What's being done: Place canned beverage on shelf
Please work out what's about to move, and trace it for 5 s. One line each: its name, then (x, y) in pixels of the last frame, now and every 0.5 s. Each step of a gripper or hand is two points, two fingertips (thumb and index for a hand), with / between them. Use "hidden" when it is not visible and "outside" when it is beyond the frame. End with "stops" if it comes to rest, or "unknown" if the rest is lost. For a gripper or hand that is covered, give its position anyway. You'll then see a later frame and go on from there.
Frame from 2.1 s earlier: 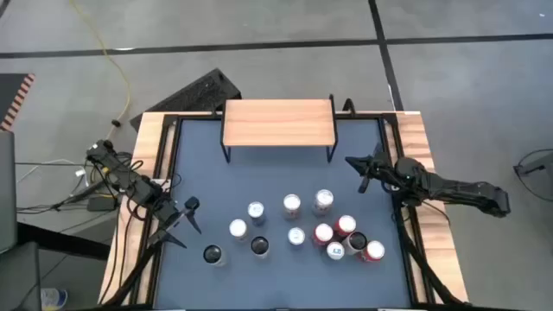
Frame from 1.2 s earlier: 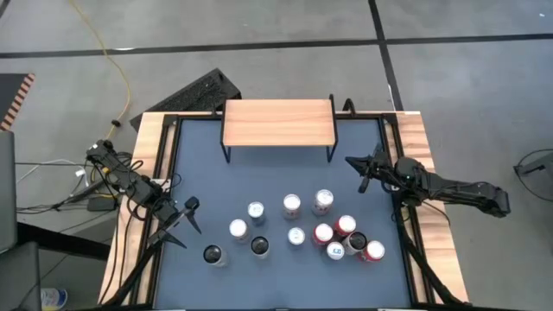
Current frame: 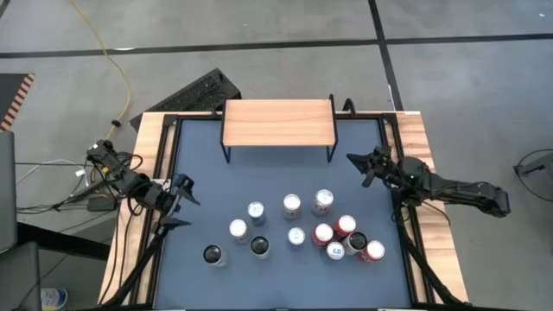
robot's left gripper: (201, 206)/(193, 224) (195, 174)/(190, 191) (190, 156)/(188, 170) (212, 186)/(211, 205) (214, 220)/(210, 243) (217, 235)/(214, 258) (213, 240)/(210, 263) (208, 246)/(206, 268) (203, 242)/(202, 264) (198, 240)/(199, 262) (201, 255)/(203, 276)
robot's right gripper: (347, 155)/(347, 155) (364, 142)/(364, 142) (367, 132)/(367, 132) (344, 140)/(344, 139) (337, 157)/(339, 143) (335, 163)/(337, 147) (320, 172)/(322, 157) (312, 185)/(312, 170) (300, 185)/(300, 168) (264, 216)/(260, 198) (256, 228)/(250, 210)

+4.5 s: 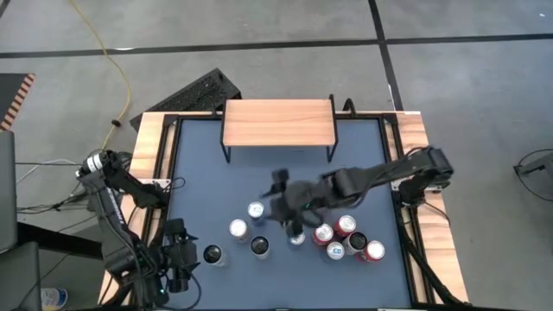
tall silver can with black top: (215, 256) (215, 256) (215, 256) (216, 255) (216, 254) (217, 251) (217, 249) (218, 242) (224, 205) (231, 182) (237, 176)
robot's left gripper: (198, 240)/(199, 262) (201, 255)/(203, 276) (210, 251)/(210, 271) (213, 246)/(213, 266) (220, 247)/(219, 267) (224, 247)/(224, 262) (227, 247)/(229, 263) (225, 242)/(227, 260) (228, 190)/(234, 207) (238, 175)/(241, 192) (245, 164)/(247, 180)
robot's right gripper: (264, 216)/(260, 198) (256, 228)/(250, 210) (255, 230)/(250, 212) (255, 227)/(250, 209) (254, 226)/(250, 208) (255, 226)/(250, 208) (259, 227)/(254, 209) (273, 204)/(271, 184) (287, 182)/(287, 161) (271, 173)/(271, 153) (264, 178)/(263, 160)

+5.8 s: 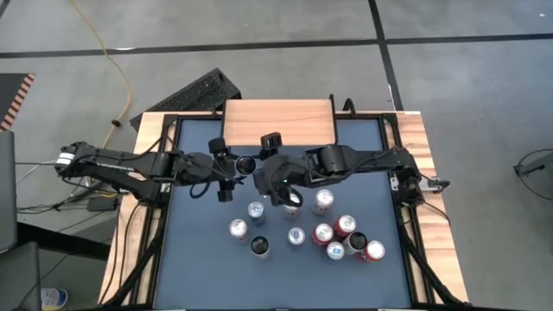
tall silver can with black top: (246, 166) (237, 158) (238, 161) (238, 160) (243, 160) (248, 160) (252, 160) (254, 158) stops
robot's left gripper: (244, 159)/(246, 174) (242, 152)/(245, 169) (244, 153)/(246, 170) (244, 152)/(246, 170) (252, 158)/(253, 176) (259, 162)/(260, 179) (259, 155)/(261, 172) (259, 150)/(262, 166) stops
robot's right gripper: (256, 176)/(253, 157) (267, 169)/(265, 148) (270, 163)/(264, 144) (347, 144)/(349, 126) (317, 163)/(321, 145) (278, 177)/(281, 149) (254, 180)/(256, 152) (250, 173)/(252, 145) (251, 168)/(252, 146) stops

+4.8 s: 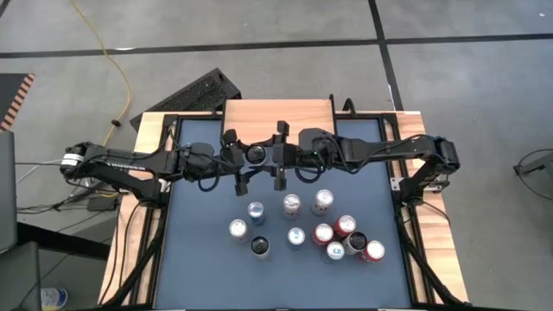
tall silver can with black top: (256, 156) (256, 156) (255, 136) (245, 107) (237, 96) (235, 91) (237, 94) stops
human hand: outside outside outside outside (246, 307)/(249, 290) (244, 305)/(246, 278) stops
robot's left gripper: (262, 151)/(266, 167) (258, 152)/(261, 173) (231, 136)/(238, 157) (220, 132)/(228, 153) (212, 130)/(221, 151) stops
robot's right gripper: (251, 164)/(252, 148) (251, 166)/(252, 149) (250, 135)/(252, 120) (236, 107)/(239, 94) (228, 92)/(231, 81) (232, 88)/(234, 78) (234, 92)/(235, 81) (232, 90)/(233, 80) (232, 93)/(233, 82) stops

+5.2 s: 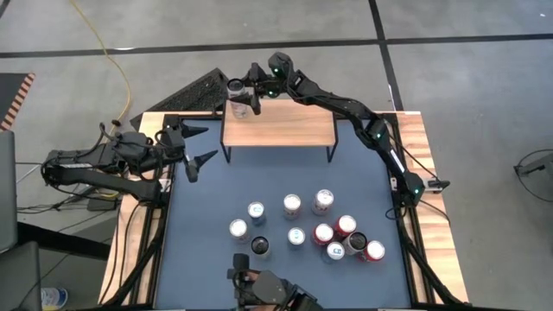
human hand: (245, 308)/(245, 276) (245, 308)/(245, 274) (261, 302)/(263, 269) outside outside outside outside outside outside outside outside
robot's left gripper: (209, 129)/(218, 150) (209, 129)/(218, 150) (209, 130)/(218, 151) (213, 135)/(219, 157) (225, 144)/(230, 166) (225, 147)/(229, 168) (226, 149)/(229, 171) (227, 152)/(228, 175) stops
robot's right gripper: (231, 98)/(232, 86) (230, 99)/(231, 83) (235, 86)/(236, 67) (295, 81)/(298, 57) (331, 135)/(334, 115) (342, 203)/(346, 182) (341, 240)/(348, 219) (371, 256)/(384, 240) (385, 259)/(400, 242) (375, 254)/(390, 233) (372, 251)/(387, 231)

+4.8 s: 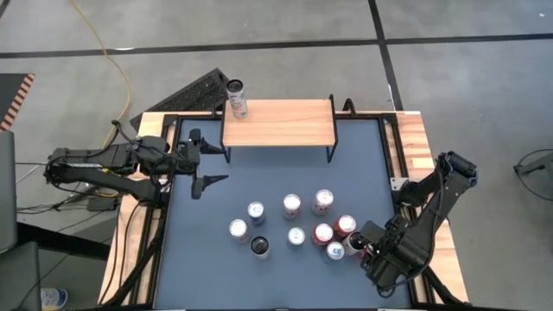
red soda can: (372, 251) (372, 251) (372, 251) (372, 251) (371, 251) (372, 246) (367, 228) (345, 190) (322, 153) (311, 144) (300, 134)
robot's right gripper: (371, 253)/(386, 231) (370, 254)/(385, 234) (370, 260)/(383, 241) (368, 259)/(380, 242) (367, 258)/(376, 244) (377, 250)/(387, 236) (372, 234)/(380, 219) (351, 193)/(359, 177) (325, 153)/(329, 136) (302, 129)/(300, 113) (299, 126)/(296, 110)

